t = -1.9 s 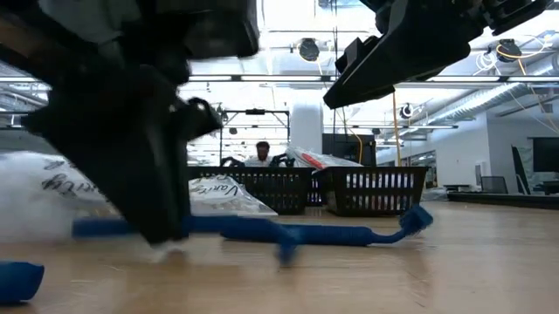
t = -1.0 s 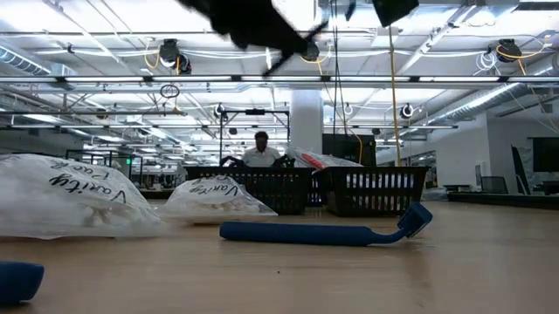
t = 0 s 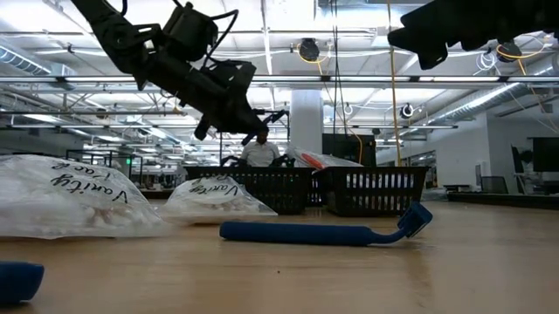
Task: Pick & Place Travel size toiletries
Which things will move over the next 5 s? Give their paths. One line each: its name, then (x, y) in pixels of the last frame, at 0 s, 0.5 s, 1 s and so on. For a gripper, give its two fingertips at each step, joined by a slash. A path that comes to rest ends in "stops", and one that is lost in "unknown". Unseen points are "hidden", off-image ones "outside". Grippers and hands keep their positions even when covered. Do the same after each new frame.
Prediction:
blue disposable razor: (326, 231) (326, 231) (326, 231) (326, 231) (323, 232) (325, 188) (337, 74) (356, 29) (352, 31) (347, 29) (347, 29)
robot's left gripper: (263, 131)/(266, 129) (261, 136)/(267, 130) (264, 132)/(277, 118) (294, 73)/(294, 56) (290, 1)/outside outside outside (286, 15)/outside (320, 39)/(332, 21) (329, 26)/(339, 5) (332, 20)/outside
robot's right gripper: (400, 21)/(389, 36) (401, 21)/(389, 36) (390, 49)/(380, 62) (379, 120)/(362, 128) (367, 229)/(353, 225) (370, 250)/(368, 249) (352, 95)/(350, 96) (361, 38)/(361, 39) (353, 38)/(353, 40) (348, 37)/(348, 38) (348, 36)/(348, 37)

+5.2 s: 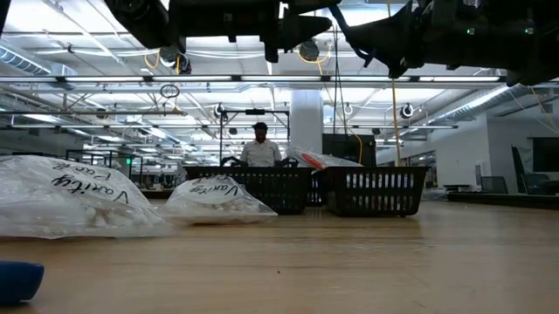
blue disposable razor: (347, 29) (342, 39) (337, 49) (317, 67) (238, 117) (250, 135) (262, 153) hidden hidden hidden hidden
robot's left gripper: (332, 20)/outside (337, 26)/(346, 4) (341, 17)/(342, 15) (315, 42)/(315, 41) (248, 108)/(248, 108) (261, 149)/(262, 149) (259, 146)/(270, 143) (250, 123)/(268, 120) (248, 66)/(254, 50) (216, 50)/(186, 5) (75, 157)/outside
robot's right gripper: (348, 36)/(348, 37) (348, 36)/(348, 37) (348, 38)/(347, 42) (350, 40)/(348, 55) (349, 45)/(348, 59) (348, 48)/(348, 62) stops

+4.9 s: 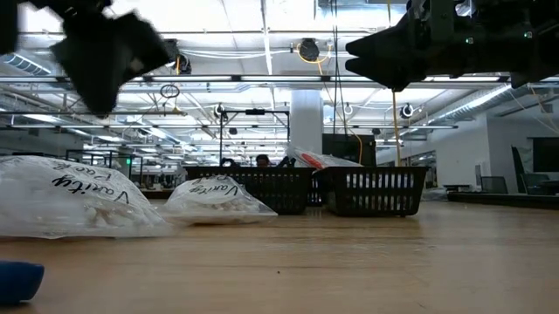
blue disposable razor: (17, 282) (17, 282) (17, 282) (41, 269) hidden hidden hidden (283, 108) (252, 144) (251, 146) hidden
robot's left gripper: (108, 114)/(16, 61) outside outside outside (160, 8)/(159, 7) outside (318, 39)/(318, 39) (292, 101)/(293, 101) (261, 135)/(262, 135) (259, 137)/(263, 133) (263, 112)/(269, 103)
robot's right gripper: (349, 50)/(348, 64) (349, 53)/(348, 67) (349, 54)/(348, 68) (349, 53)/(348, 68) (349, 52)/(348, 67) (349, 52)/(348, 67) (349, 55)/(348, 70) (350, 67)/(349, 79) (351, 74)/(350, 86) stops

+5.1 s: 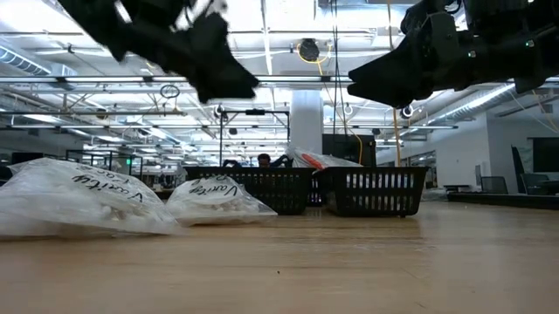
clear vanity pack bag: (82, 200) (82, 200) (85, 204) (111, 163) (180, 115) (250, 92) (254, 103) (256, 130) (246, 155) (229, 166) (223, 170)
robot's left gripper: (258, 95)/(261, 86) (148, 93)/(135, 69) (92, 202)/(78, 195) (73, 188)/(72, 187) (204, 54)/(204, 54) (241, 95)/(242, 94) (245, 98)/(247, 96) (246, 132)/(248, 131) (244, 143)/(249, 141) (238, 119)/(247, 110) (215, 121)/(209, 97)
robot's right gripper: (351, 76)/(350, 88) (351, 73)/(350, 85) (350, 63)/(349, 76) (350, 64)/(349, 77) (350, 65)/(349, 78) stops

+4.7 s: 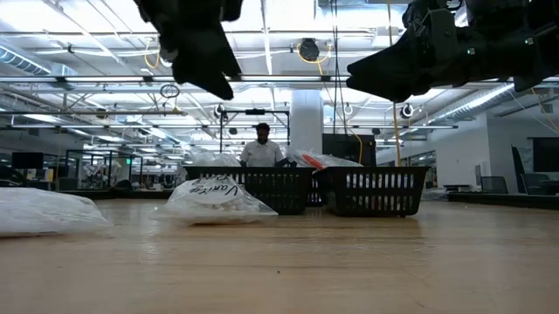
clear vanity pack bag: (215, 201) (215, 201) (215, 203) (230, 133) (244, 87) (252, 110) (257, 146) (258, 173) hidden hidden hidden
robot's left gripper: (235, 99)/(240, 78) (209, 164)/(206, 157) (205, 205)/(202, 210) (205, 144)/(205, 143) (242, 85)/(242, 84) (249, 105)/(249, 104) (253, 157)/(253, 157) (249, 162)/(254, 160) (185, 116)/(188, 105) (36, 142)/(24, 133) (31, 199)/(24, 196)

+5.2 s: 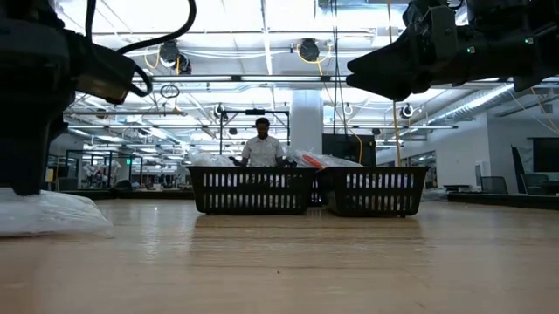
white plastic packet: (42, 213) (76, 168) (150, 118) (202, 150) (243, 176) (242, 172) stops
robot's left gripper: (31, 200)/(26, 198) (23, 194)/(23, 194) (211, 46)/(211, 46) (244, 127)/(244, 127) (246, 181)/(246, 181) (251, 94)/(256, 78) (210, 16)/outside (147, 60)/(134, 32) (136, 86)/(125, 64) (141, 95)/(131, 74) (142, 95)/(131, 73)
robot's right gripper: (350, 67)/(349, 79) (350, 67)/(349, 79) (350, 67)/(349, 79) (350, 69)/(349, 81) (351, 70)/(349, 81) (351, 71)/(349, 82) (352, 59)/(351, 76) (392, 22)/(382, 46) (419, 22)/(406, 46) (425, 50)/(411, 71) (428, 63)/(414, 80)

